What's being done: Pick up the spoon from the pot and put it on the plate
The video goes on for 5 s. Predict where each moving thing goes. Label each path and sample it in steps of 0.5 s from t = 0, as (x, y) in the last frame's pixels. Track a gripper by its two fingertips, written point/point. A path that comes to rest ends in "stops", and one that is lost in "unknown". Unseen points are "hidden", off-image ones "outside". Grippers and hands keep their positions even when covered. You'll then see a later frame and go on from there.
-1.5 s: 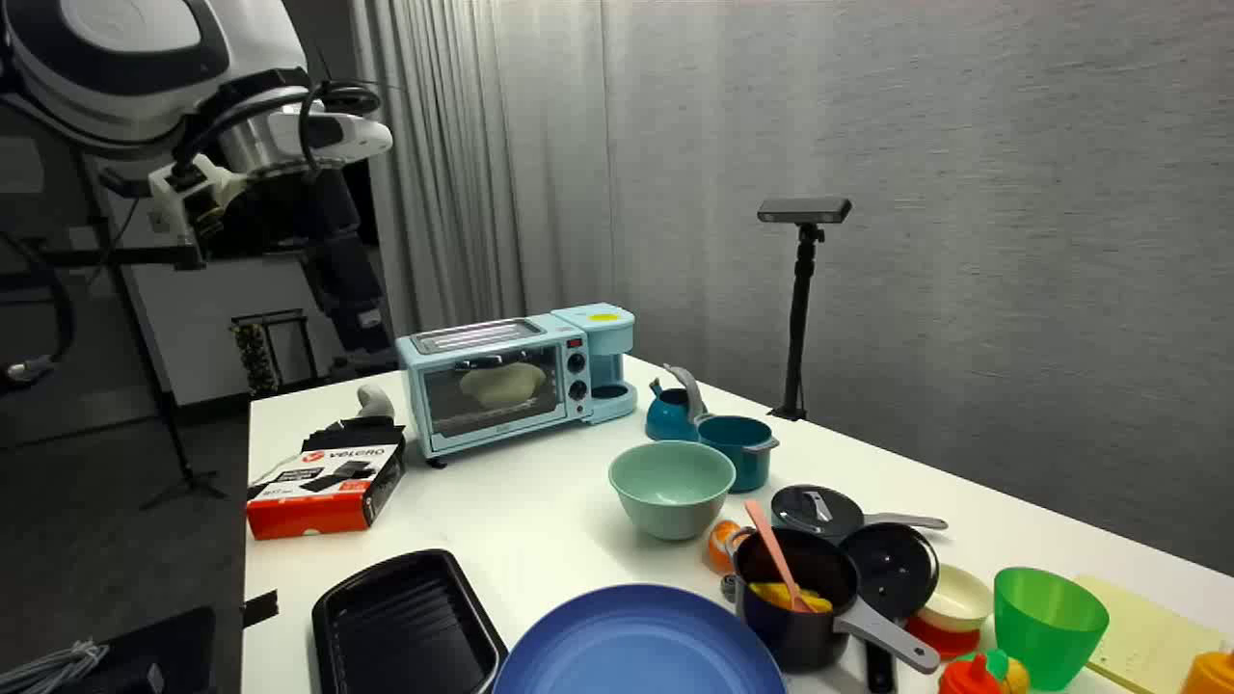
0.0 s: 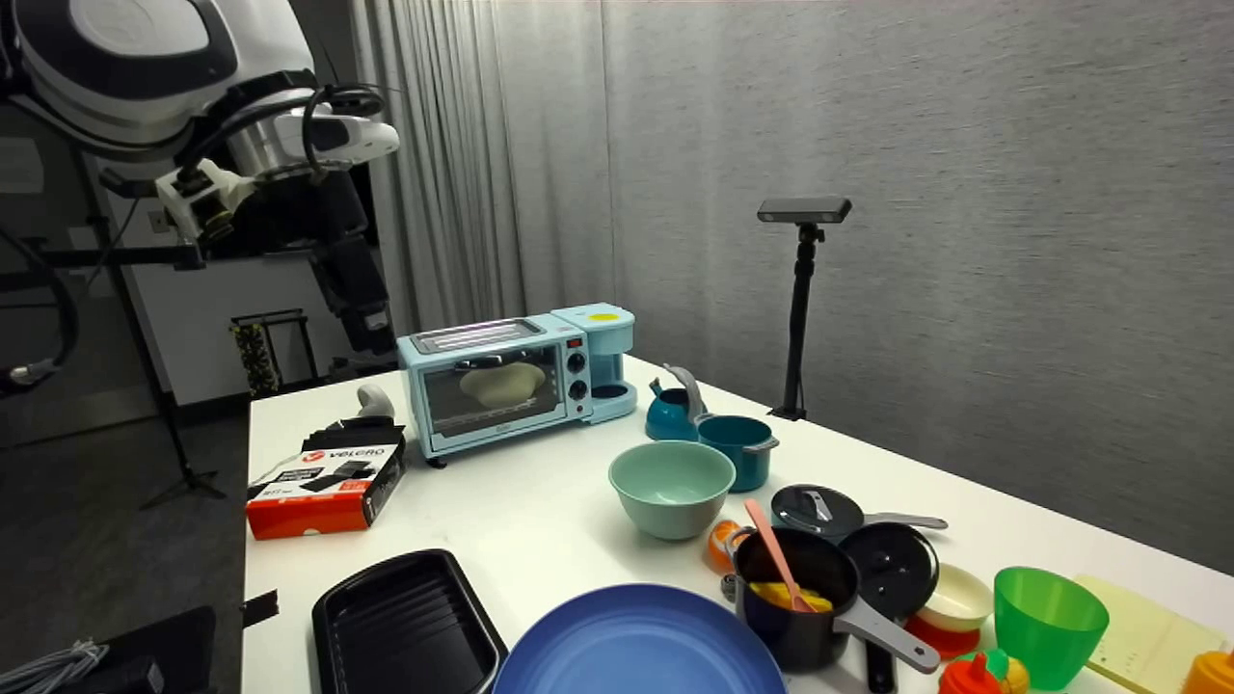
gripper: (388, 348)/(367, 346) (517, 338)/(497, 325) (649, 362)/(616, 348) (676, 360)/(640, 347) (707, 372)/(668, 357) (777, 416)/(730, 398) (784, 475)/(736, 456) (799, 532)/(745, 515) (790, 499)/(739, 481) stops

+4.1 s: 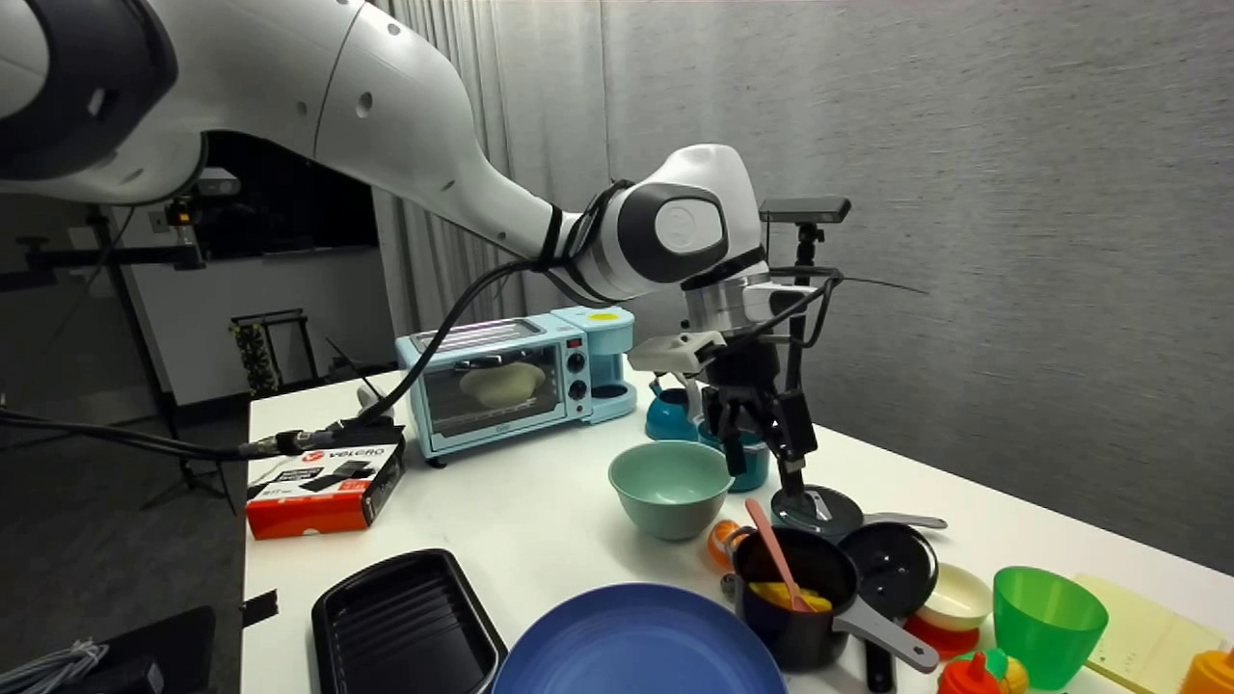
pink spoon: (779, 559) (779, 559) (779, 559) (780, 558) (787, 556) (793, 565) (784, 484) (719, 469) (635, 485) (604, 538) (626, 593)
gripper: (793, 494)/(741, 476) (793, 500)/(741, 484) (793, 506)/(740, 490) (796, 523)/(742, 509) (794, 531)/(767, 524) (792, 521)/(786, 520) (785, 425)/(779, 424) (710, 339)/(704, 339) (623, 373)/(618, 373) (621, 465)/(616, 463) (637, 526)/(631, 523)

